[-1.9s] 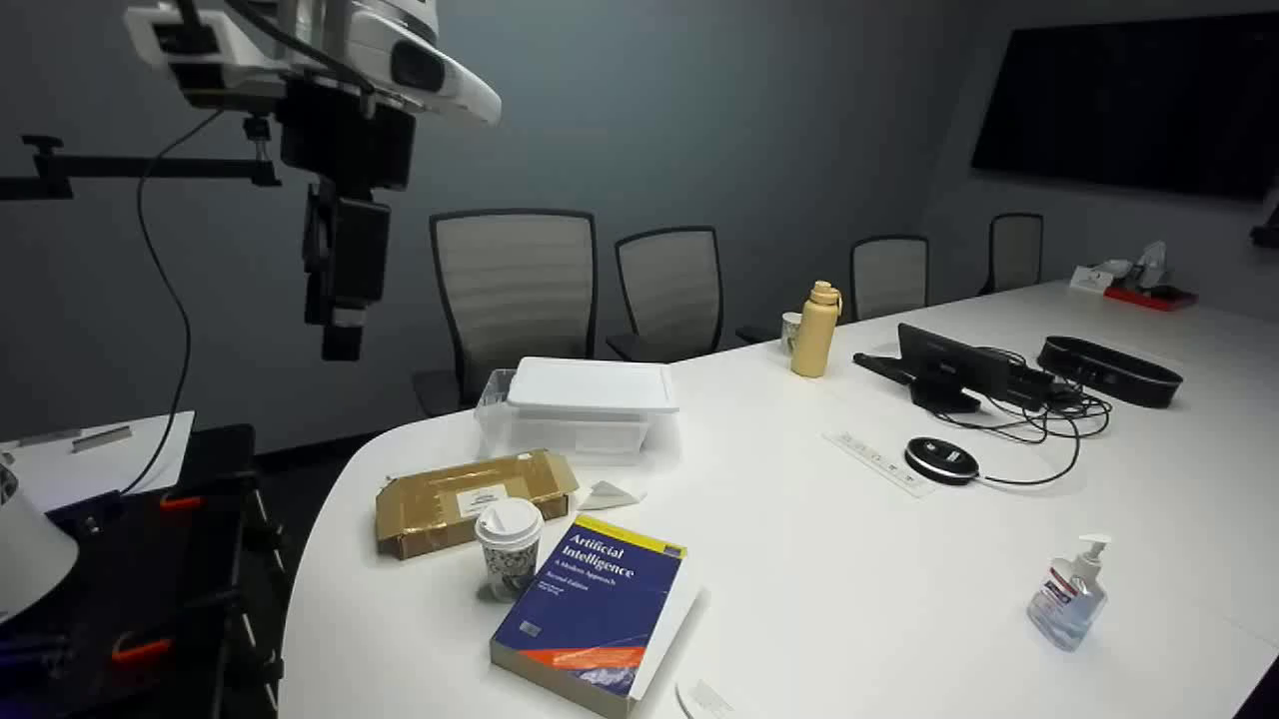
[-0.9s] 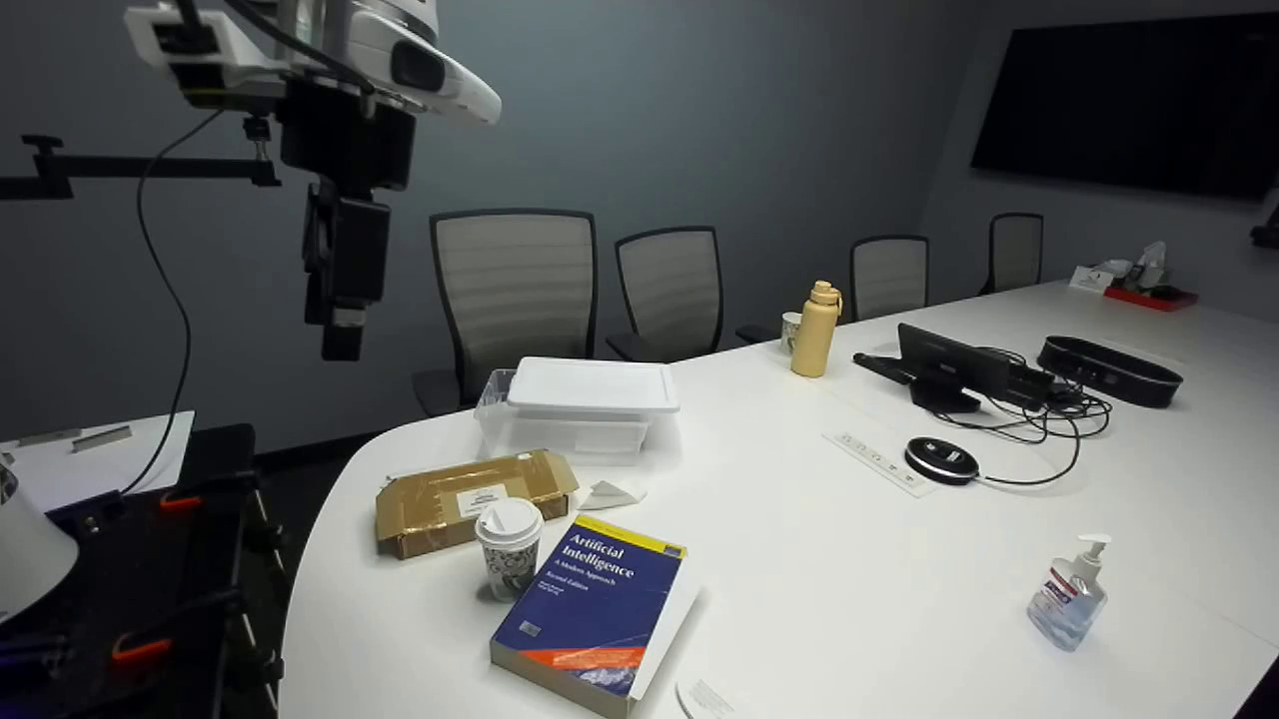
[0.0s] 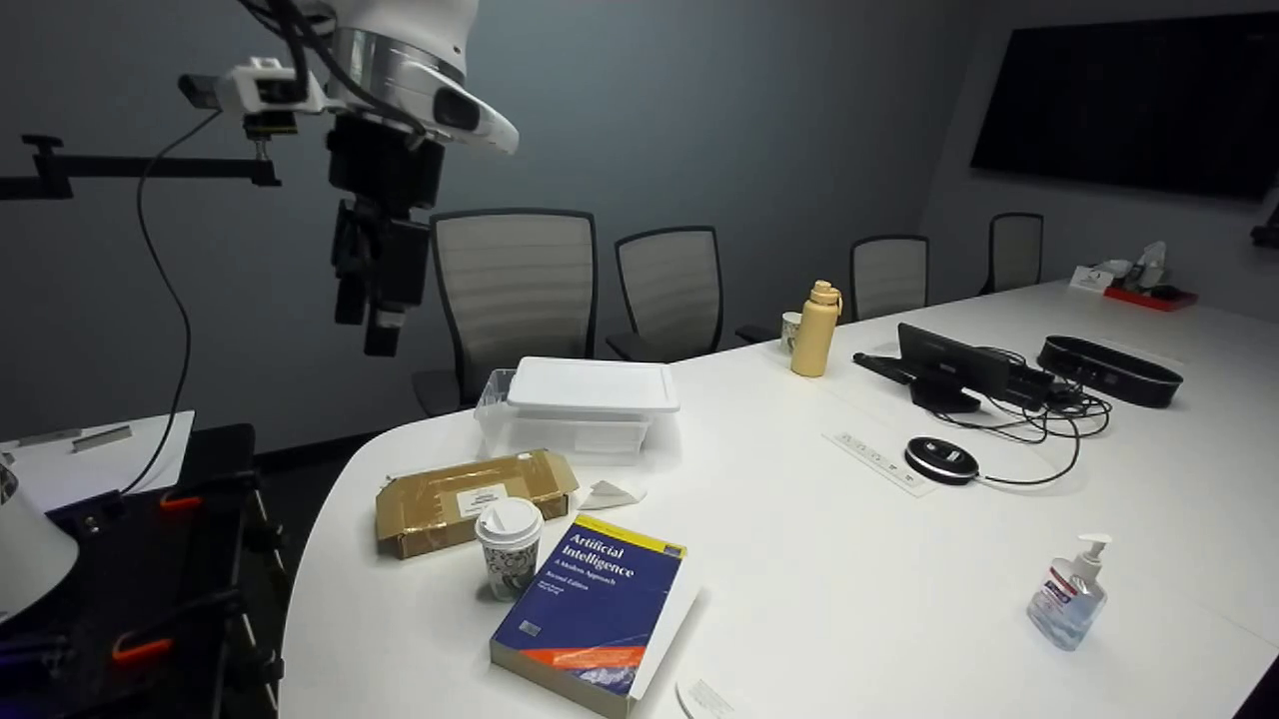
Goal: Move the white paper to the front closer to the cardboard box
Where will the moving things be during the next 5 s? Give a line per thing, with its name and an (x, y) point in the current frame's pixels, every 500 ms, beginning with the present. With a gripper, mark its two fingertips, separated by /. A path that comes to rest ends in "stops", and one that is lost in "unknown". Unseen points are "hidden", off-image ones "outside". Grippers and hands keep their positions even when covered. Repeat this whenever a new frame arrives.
gripper: (384, 354)/(352, 324) (447, 357)/(409, 330) (497, 392)/(467, 366) (536, 423)/(512, 397) (564, 448)/(543, 420) (587, 472)/(566, 442) (605, 481)/(586, 451) (611, 484)/(592, 453) (608, 492)/(590, 460) (608, 496)/(590, 464) (605, 508)/(588, 474)

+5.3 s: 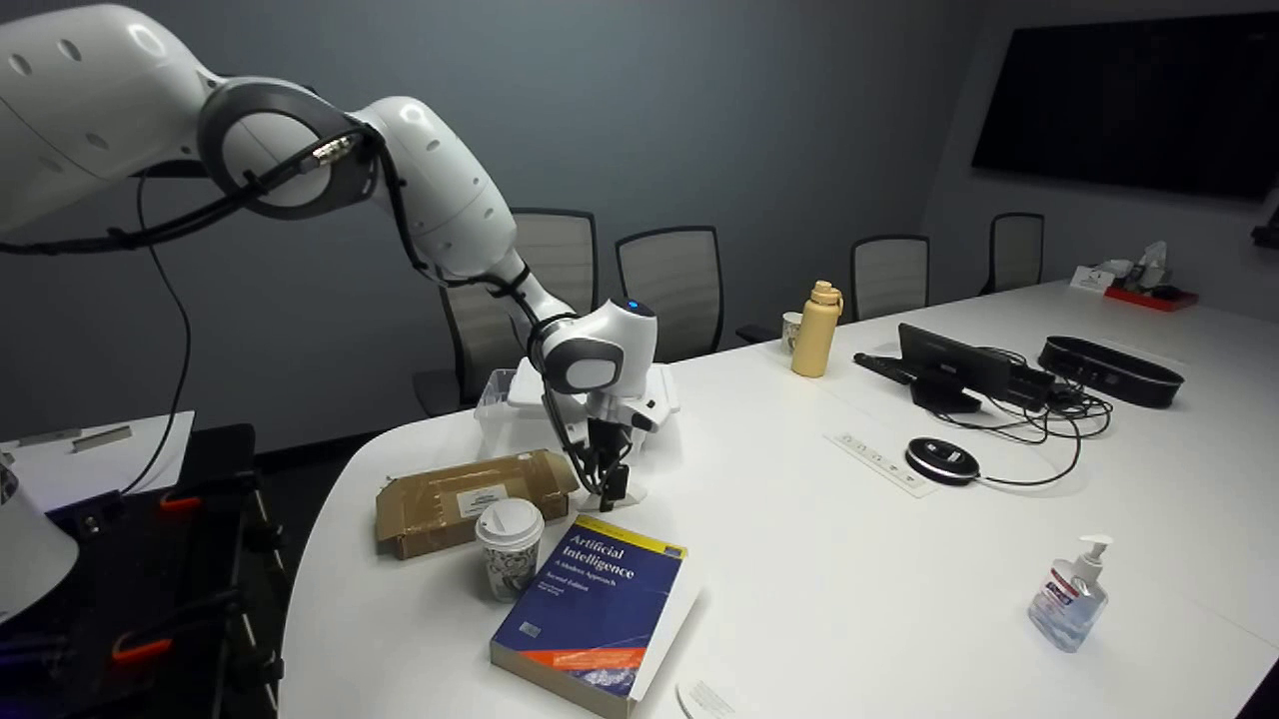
white paper: (611, 495) (611, 495) (611, 495) (612, 495) (616, 489) (617, 458) (578, 423) (516, 397) (444, 394) (412, 404) (404, 421)
gripper: (607, 509)/(590, 476) (613, 508)/(597, 476) (608, 505)/(601, 492) (604, 499)/(604, 498) (610, 491)/(609, 490) (614, 450)/(614, 449) (582, 408)/(582, 408) (510, 382)/(510, 382) (422, 377)/(422, 377) (403, 391)/(403, 391) (394, 412)/(394, 412)

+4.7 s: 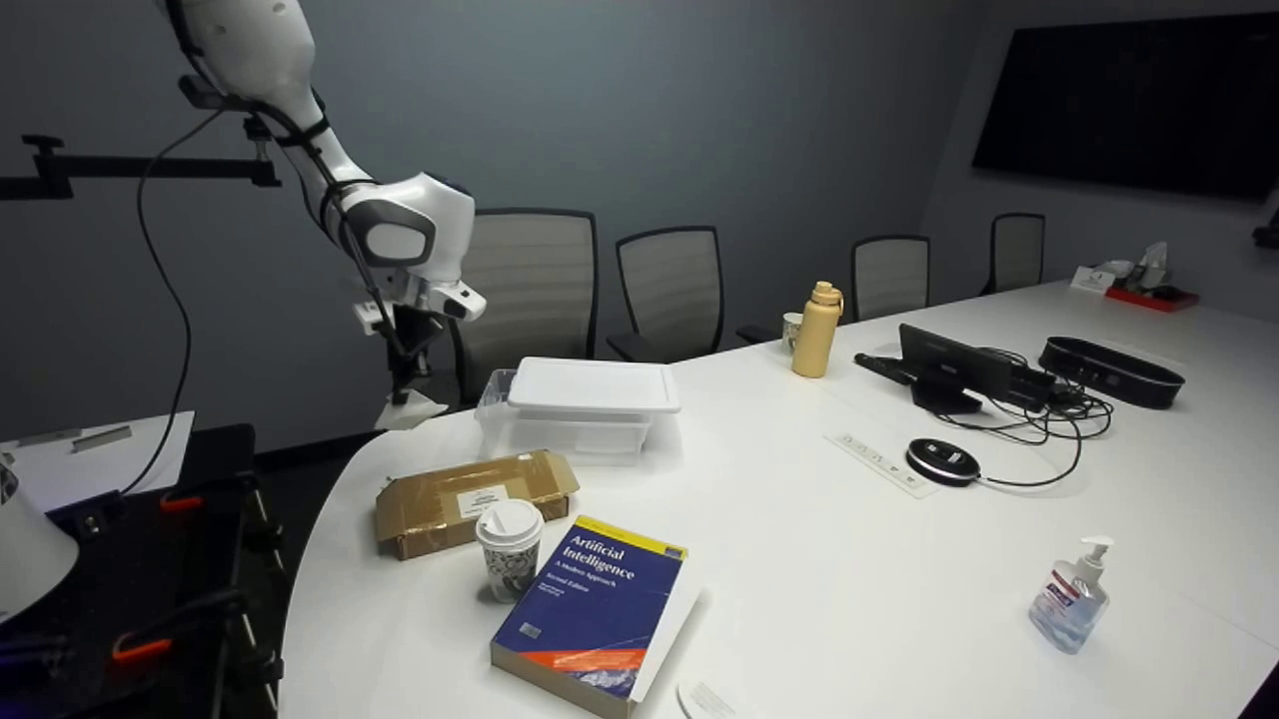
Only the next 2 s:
white paper: (410, 411) (400, 428) (400, 437) (400, 449) (400, 461)
gripper: (400, 402)/(400, 402) (391, 417)/(391, 417) (392, 428)/(391, 425) (416, 431)/(404, 410) (437, 414)/(416, 387)

